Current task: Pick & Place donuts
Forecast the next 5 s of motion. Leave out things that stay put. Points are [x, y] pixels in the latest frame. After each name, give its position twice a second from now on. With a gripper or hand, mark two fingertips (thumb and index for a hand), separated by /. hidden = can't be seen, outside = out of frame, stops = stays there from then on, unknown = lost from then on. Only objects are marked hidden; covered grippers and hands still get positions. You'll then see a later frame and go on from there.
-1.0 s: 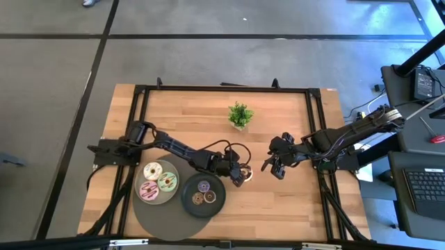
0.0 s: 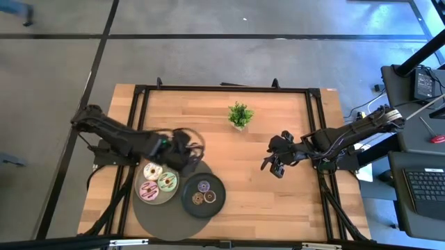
chocolate-drizzled donut: hidden [170, 171] [156, 182] stops
robot's left gripper: [192, 150]/[193, 150] [162, 171]/[163, 171] [152, 180]/[153, 180] [148, 178]/[149, 178] [148, 178]/[149, 179] [143, 178]/[150, 180] [151, 172]/[157, 176] [207, 147]/[210, 154] [192, 125]/[194, 131] [180, 125]/[182, 130] [170, 122]/[172, 127]
robot's right gripper: [265, 159]/[267, 152] [259, 153]/[262, 146] [258, 149]/[261, 142] [258, 149]/[261, 142] [258, 149]/[261, 142] [258, 149]/[261, 142] [258, 149]/[261, 143] [243, 153]/[243, 145] [262, 154]/[260, 146] [277, 151]/[275, 143] [284, 149]/[281, 142]

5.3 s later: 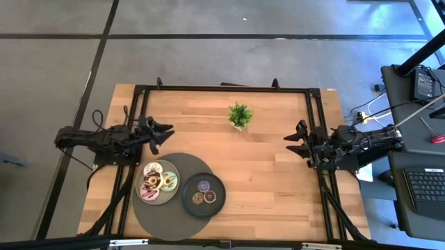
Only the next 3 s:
human hand: outside outside outside outside outside [444, 236]/[439, 231] [434, 220]/[424, 214]
robot's right gripper: [286, 147]/[284, 139] [285, 148]/[283, 140] [278, 153]/[277, 146] stops

